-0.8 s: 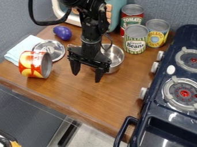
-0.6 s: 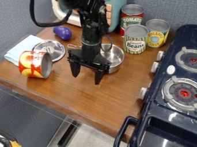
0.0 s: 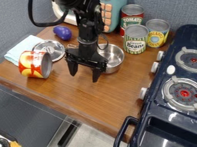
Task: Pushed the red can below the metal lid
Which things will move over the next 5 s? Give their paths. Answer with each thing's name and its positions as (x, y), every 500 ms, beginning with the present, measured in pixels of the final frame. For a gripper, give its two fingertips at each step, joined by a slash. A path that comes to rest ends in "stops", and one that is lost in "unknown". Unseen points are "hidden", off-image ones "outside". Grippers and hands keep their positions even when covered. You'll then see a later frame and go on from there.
red and yellow peaches can: (35, 64) (35, 64) (33, 64) (20, 64) (16, 63) stops
black robot gripper: (73, 76)/(95, 82) (65, 72)/(87, 76) (54, 70)/(77, 73) (39, 68)/(63, 69) (37, 67)/(60, 68) (35, 68)/(58, 69) (32, 67)/(56, 68) (28, 62)/(52, 64) (30, 58)/(54, 60) (47, 53)/(70, 57) (67, 49)/(89, 55)

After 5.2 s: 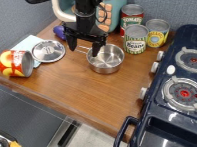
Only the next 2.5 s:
red and yellow peaches can: (16, 64) (16, 64) (15, 63) (12, 63) stops
black robot gripper: (72, 51)/(95, 57) (58, 64)/(80, 67) (35, 67)/(59, 68) (23, 65)/(48, 65) (38, 64)/(62, 67) (56, 64)/(78, 69)

